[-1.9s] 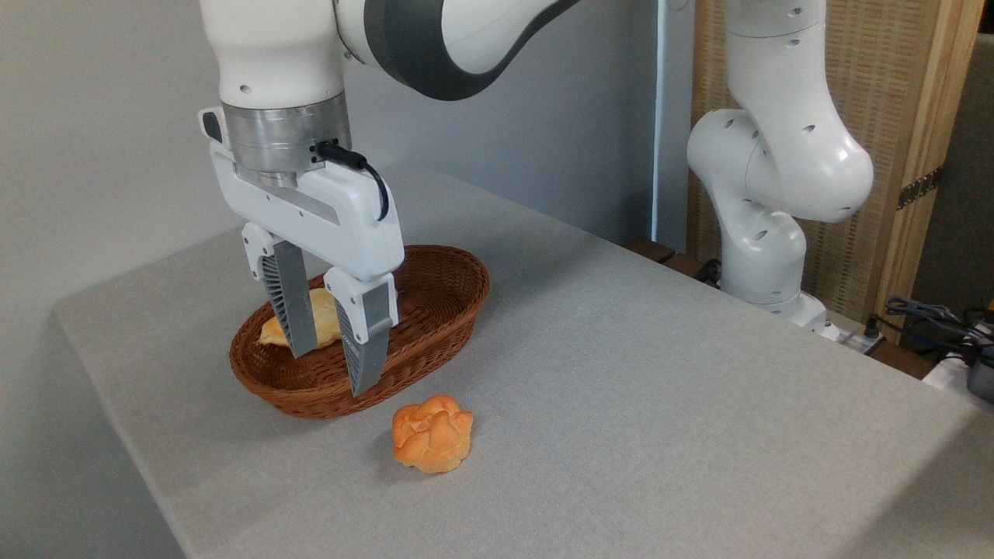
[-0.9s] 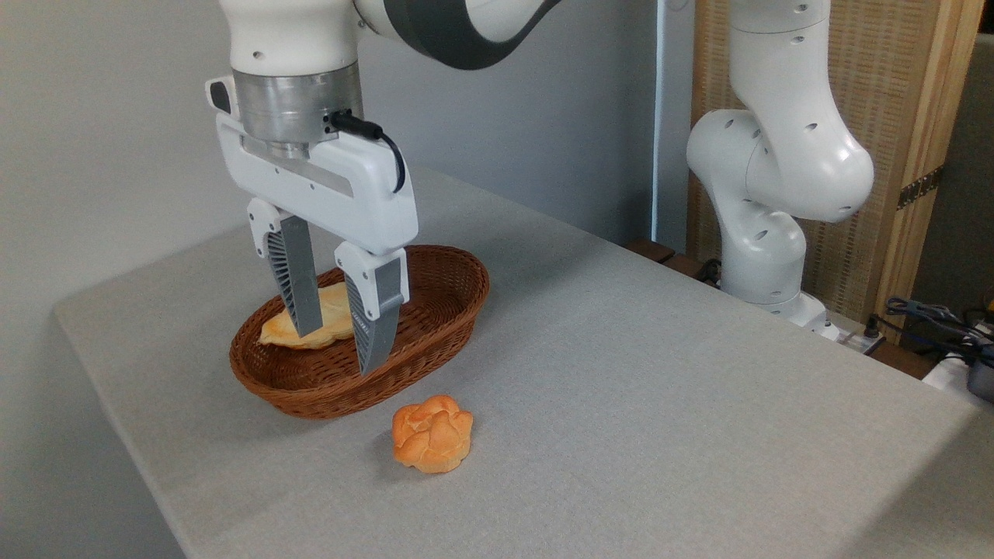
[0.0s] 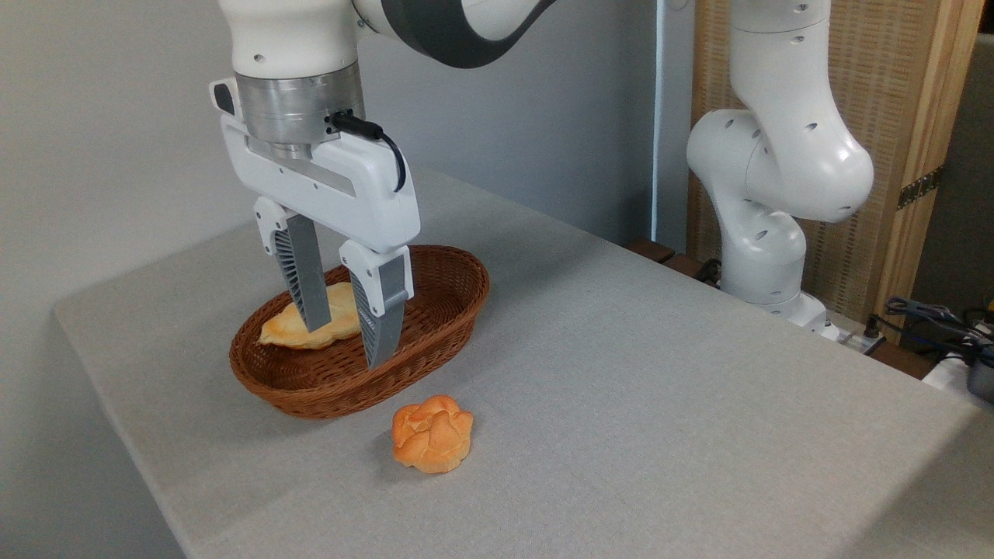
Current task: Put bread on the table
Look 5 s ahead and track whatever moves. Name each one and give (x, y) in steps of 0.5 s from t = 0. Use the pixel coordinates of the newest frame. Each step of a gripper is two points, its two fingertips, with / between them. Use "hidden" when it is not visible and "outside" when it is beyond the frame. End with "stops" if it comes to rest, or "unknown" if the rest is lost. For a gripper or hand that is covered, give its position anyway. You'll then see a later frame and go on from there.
robot gripper: (315, 329)/(374, 366) (318, 306)/(365, 343) (306, 290)/(337, 326) (311, 294)/(333, 329) (315, 298)/(331, 332) (314, 289)/(329, 323) (321, 300)/(337, 332) (327, 310)/(340, 334) (333, 319)/(343, 337) (328, 317)/(336, 332) (323, 312)/(331, 326)

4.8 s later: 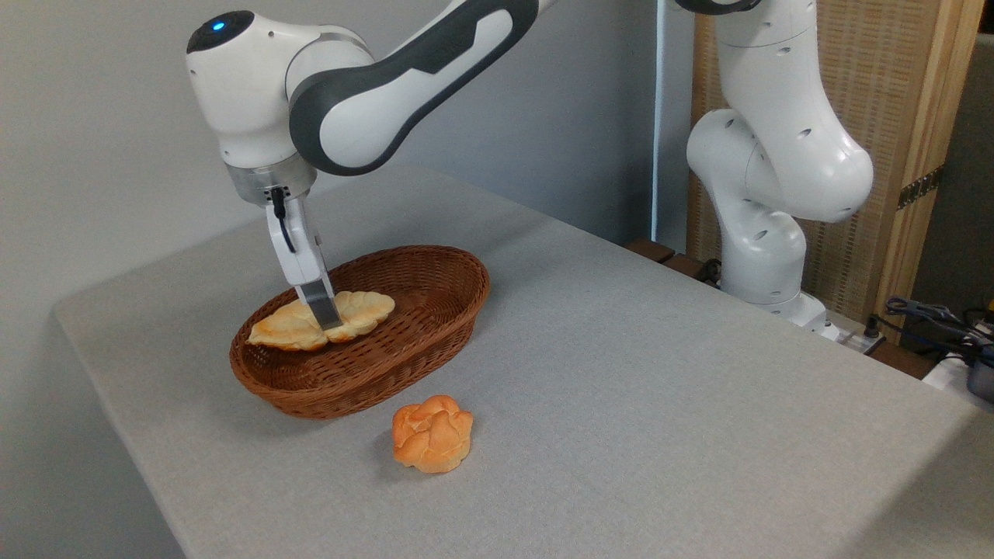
long pale bread: (321, 320) (321, 318) (321, 316) (318, 309) (330, 291) (384, 286) (460, 320) (500, 357) (496, 374) (497, 385) (497, 385)
robot gripper: (323, 314)/(331, 328) (323, 310)/(331, 324) (323, 307)/(331, 320) (321, 298)/(329, 311) (333, 282)/(342, 294) (387, 275)/(398, 286) (461, 307)/(474, 319) (501, 344)/(515, 359) (490, 353)/(515, 376) (460, 342)/(506, 382) (386, 329)/(431, 372)

